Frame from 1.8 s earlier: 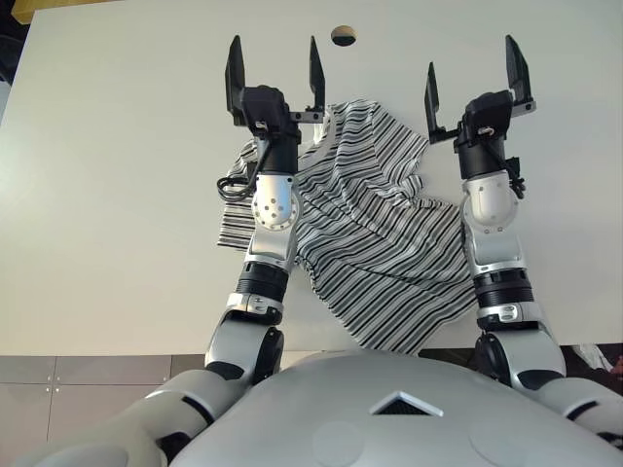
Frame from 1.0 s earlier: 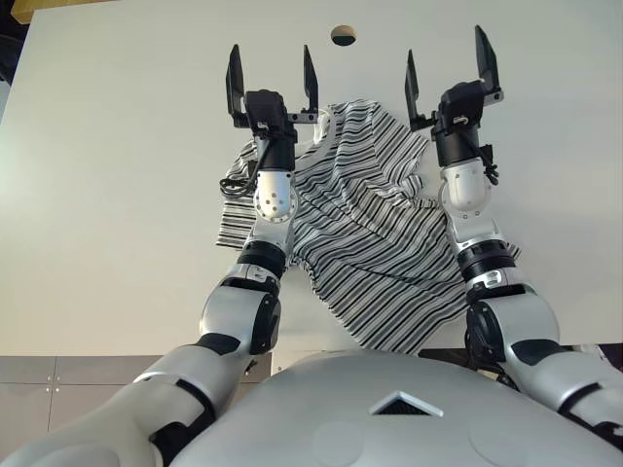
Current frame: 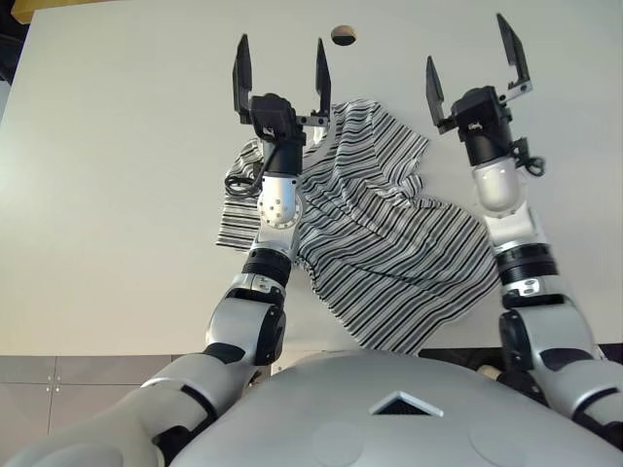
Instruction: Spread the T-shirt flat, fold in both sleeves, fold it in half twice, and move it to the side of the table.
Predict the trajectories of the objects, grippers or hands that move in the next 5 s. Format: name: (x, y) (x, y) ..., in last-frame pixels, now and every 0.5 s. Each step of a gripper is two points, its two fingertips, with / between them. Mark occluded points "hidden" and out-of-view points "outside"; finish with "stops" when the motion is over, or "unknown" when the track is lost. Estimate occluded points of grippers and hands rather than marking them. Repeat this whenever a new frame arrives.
black and white striped T-shirt: (370, 224) (377, 215) (405, 208) (413, 204) (377, 195) (367, 193) (373, 214) (375, 220) stops
left gripper: (244, 34)/(320, 38) (252, 10)/(338, 11) (284, 37)/(343, 74) (328, 122)/(336, 172) (307, 140)/(298, 185) (241, 67)/(273, 131) (179, 55)/(222, 110) (200, 79)/(223, 126) (240, 108)/(239, 149) (253, 128)/(247, 150) (263, 133)/(262, 138)
right gripper: (429, 55)/(498, 13) (431, 102)/(460, 54) (456, 89)/(490, 36) (452, 72)/(505, 11) (402, 128)/(438, 69) (364, 239)/(366, 195) (363, 286)/(356, 243) (387, 214)/(411, 164) (416, 117)/(479, 59) (425, 79)/(504, 18) (429, 79)/(508, 19)

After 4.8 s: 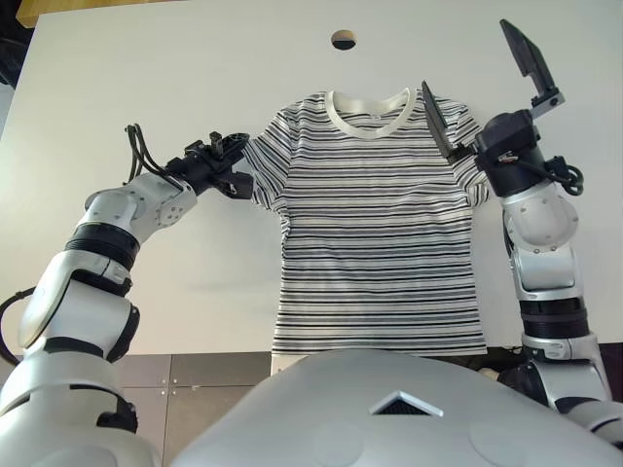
left gripper: (249, 136)/(248, 142) (283, 128)/(282, 133) (313, 112)/(314, 122) (313, 70)/(327, 100) (277, 34)/(310, 70) (264, 37)/(298, 71) (267, 41)/(301, 74) (269, 45)/(303, 78) (270, 51)/(304, 83) (270, 63)/(301, 92) (270, 68)/(300, 96)
right gripper: (423, 81)/(501, 19) (436, 76)/(517, 18) (460, 72)/(540, 18) (513, 86)/(573, 37) (512, 155)/(527, 101) (497, 161)/(507, 116) (496, 154)/(503, 122) (495, 146)/(498, 128) (487, 137)/(487, 131) (451, 124)/(450, 117) (499, 116)/(499, 109)

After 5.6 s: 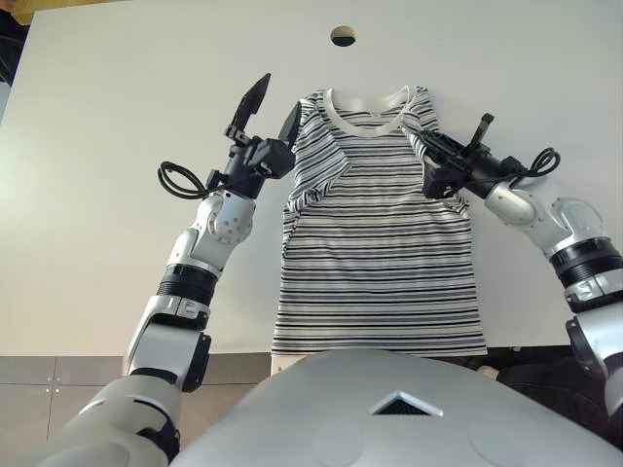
black and white striped T-shirt: (377, 224) (377, 224) (377, 224) (377, 224) (377, 224) (376, 209) (375, 181) (375, 152) (374, 153) (378, 181) (384, 216)
left gripper: (270, 73)/(299, 101) (252, 112)/(274, 143) (282, 265)/(280, 295) (306, 312)/(295, 344) (309, 319)/(302, 337) (307, 274)/(303, 283) (302, 189)/(300, 198) (283, 102)/(287, 113) (234, 76)/(254, 102) (192, 63)/(229, 87) (153, 53)/(205, 71)
right gripper: (416, 136)/(416, 130) (455, 160)/(473, 131) (471, 278)/(473, 251) (470, 323)/(462, 295) (464, 334)/(457, 318) (462, 287)/(460, 277) (459, 199)/(460, 188) (445, 97)/(452, 85) (438, 93)/(461, 63) (422, 178)/(432, 149) (403, 285)/(393, 263)

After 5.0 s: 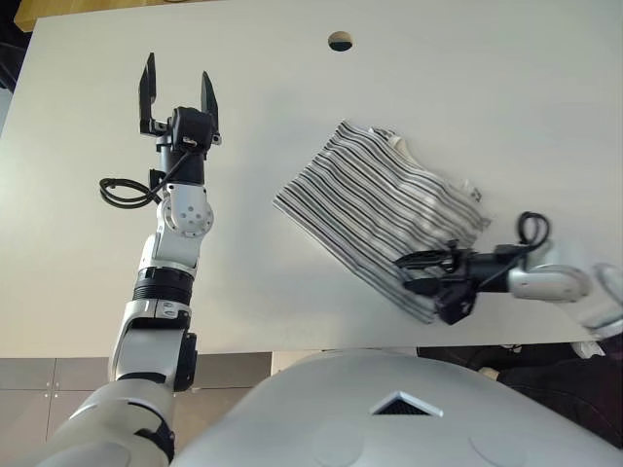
black and white striped T-shirt: (384, 216) (346, 234) (359, 223) (374, 221) (374, 221) (374, 221) (377, 221) (373, 235) (374, 217) (377, 176) (380, 168)
left gripper: (153, 53)/(205, 71) (121, 67)/(174, 81) (153, 40)/(206, 61) (241, 87)/(273, 127) (294, 252)/(291, 288) (322, 262)/(313, 297) (328, 279)/(322, 292) (321, 299)/(316, 309) (313, 251)/(312, 261) (304, 158)/(309, 170) (278, 118)/(301, 149)
right gripper: (403, 285)/(393, 263) (329, 206)/(330, 166) (374, 171)/(376, 144) (445, 116)/(475, 79) (449, 284)/(443, 252) (430, 290)/(421, 258) (427, 278)/(420, 267) (429, 286)/(421, 276) (430, 238)/(424, 228) (431, 152)/(429, 140) (411, 112)/(437, 85)

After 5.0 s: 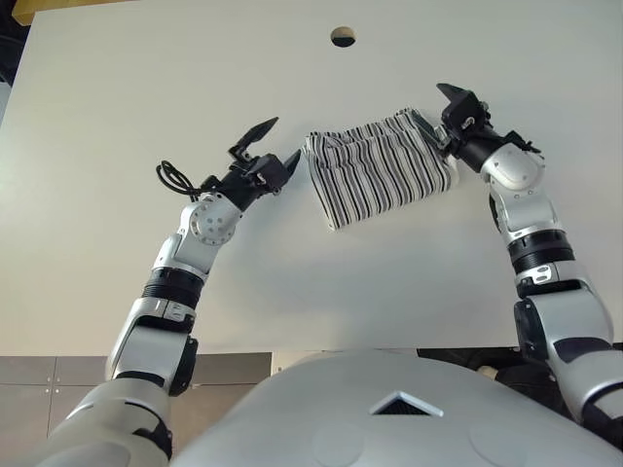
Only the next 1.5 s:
black and white striped T-shirt: (380, 168) (384, 154) (503, 158) (621, 161)
left gripper: (278, 118)/(301, 149) (170, 76)/(234, 88) (166, 51)/(235, 54) (163, 25)/(236, 21)
right gripper: (411, 112)/(437, 85) (354, 140)/(374, 113) outside outside

